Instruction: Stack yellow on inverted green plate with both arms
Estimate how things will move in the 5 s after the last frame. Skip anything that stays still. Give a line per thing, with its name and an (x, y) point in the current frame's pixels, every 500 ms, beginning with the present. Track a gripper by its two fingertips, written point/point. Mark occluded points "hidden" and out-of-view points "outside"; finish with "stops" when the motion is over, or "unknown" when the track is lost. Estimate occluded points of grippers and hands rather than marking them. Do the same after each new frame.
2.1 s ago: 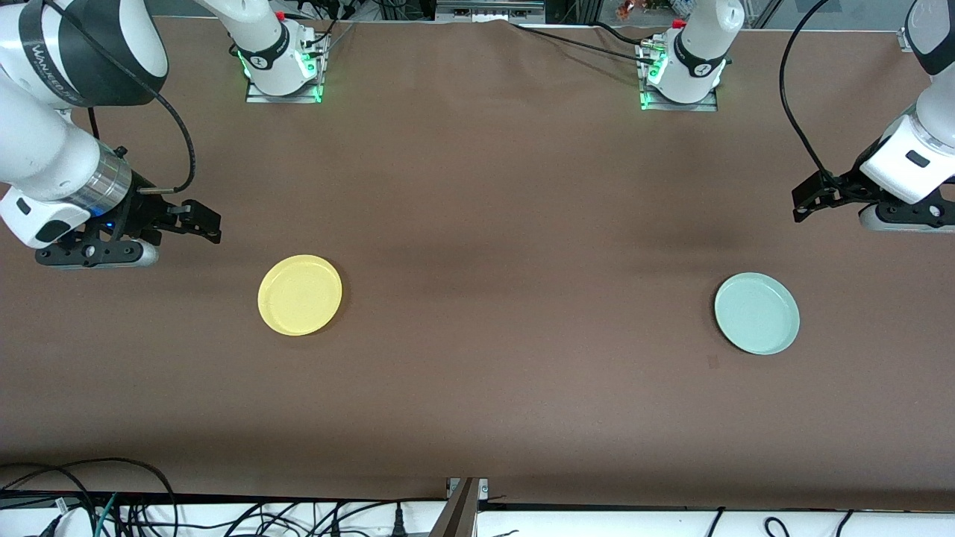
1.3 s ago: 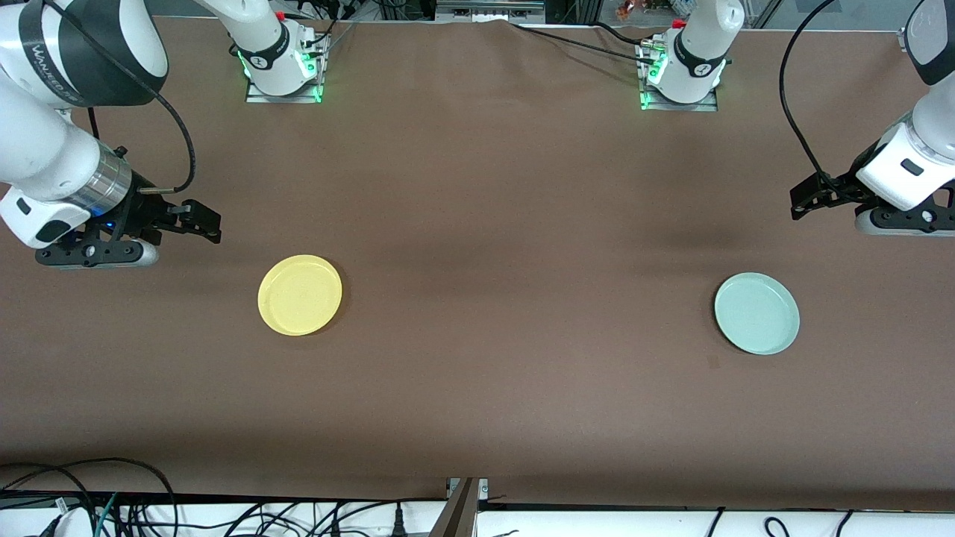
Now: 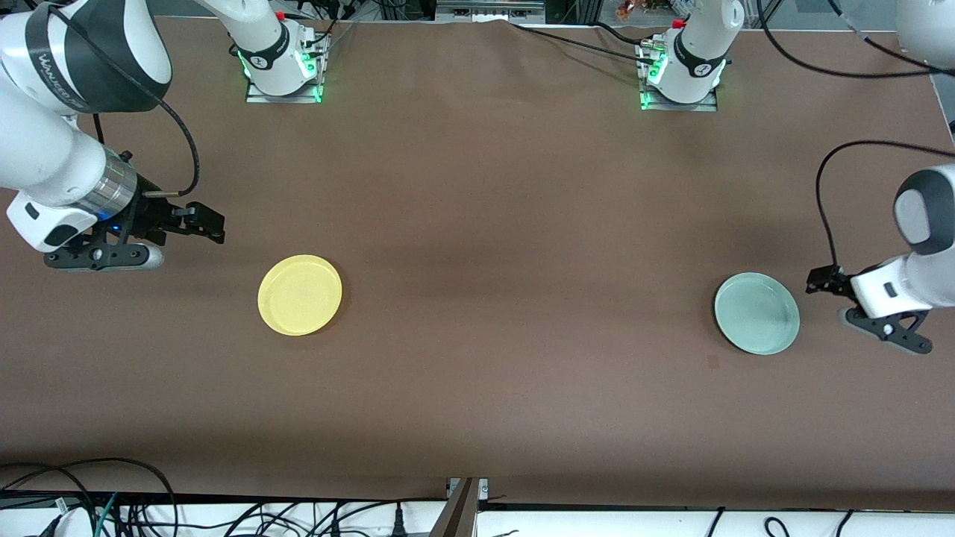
pale green plate: (757, 313) (757, 313) (757, 314) (753, 315) (743, 316) (688, 291) (632, 265) (579, 243) (552, 251) (534, 254) (516, 264)
robot's left gripper: (811, 289)/(857, 309) (784, 318)/(824, 337) (778, 330)/(808, 343) (789, 335)/(794, 338) (784, 332)/(787, 334) (758, 301)/(762, 303) (669, 252)/(673, 254) (583, 233)/(586, 233) (558, 236)/(560, 235) (530, 238)/(534, 236) (462, 247)/(492, 247)
robot's right gripper: (166, 240)/(219, 239) (174, 245)/(226, 244) (173, 260)/(222, 262) (200, 265)/(245, 267) (226, 288)/(267, 289) (240, 300)/(279, 298) (241, 298)/(277, 296) (243, 296)/(270, 295) (254, 294)/(263, 294) stops

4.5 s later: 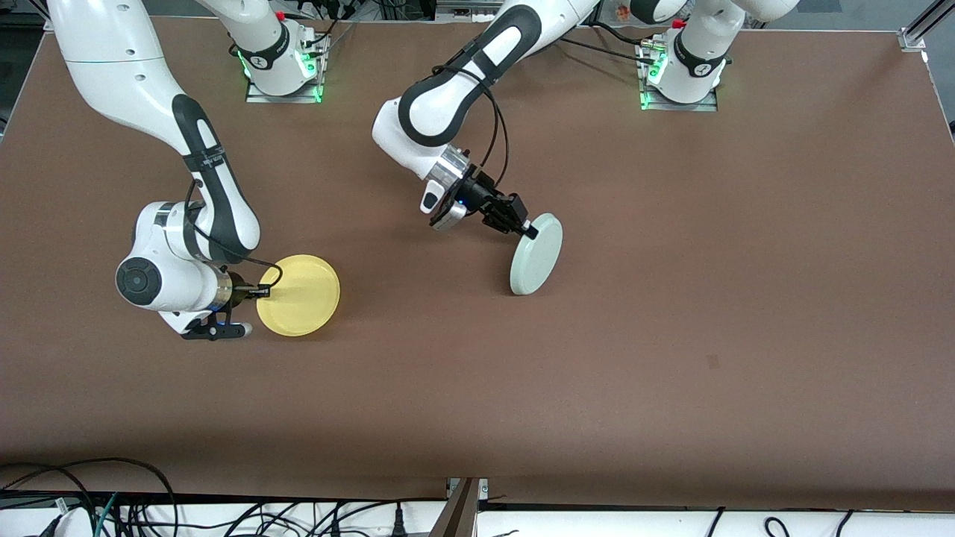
yellow plate: (298, 295) (297, 298) (295, 300) (295, 300) (329, 298) (391, 281) (433, 277) (474, 273) (487, 273) stops
pale green plate: (536, 254) (517, 263) (499, 272) (491, 276) stops
robot's left gripper: (534, 237)/(536, 236) (467, 246)/(494, 245) (442, 267)/(483, 265) (515, 267)/(562, 268) (672, 267)/(729, 272) (766, 250)/(828, 256) (816, 238)/(881, 241) (802, 217)/(865, 220) (797, 216)/(859, 220) (781, 213)/(844, 219) (785, 213)/(848, 219)
robot's right gripper: (258, 293)/(259, 293) (257, 294)/(258, 294) (254, 298)/(255, 298) (246, 293)/(247, 293) (285, 287)/(286, 287) (350, 266)/(351, 266) (421, 250)/(422, 251) (452, 252)/(453, 252) (442, 253)/(453, 257) (412, 263)/(447, 277) (319, 276)/(359, 296)

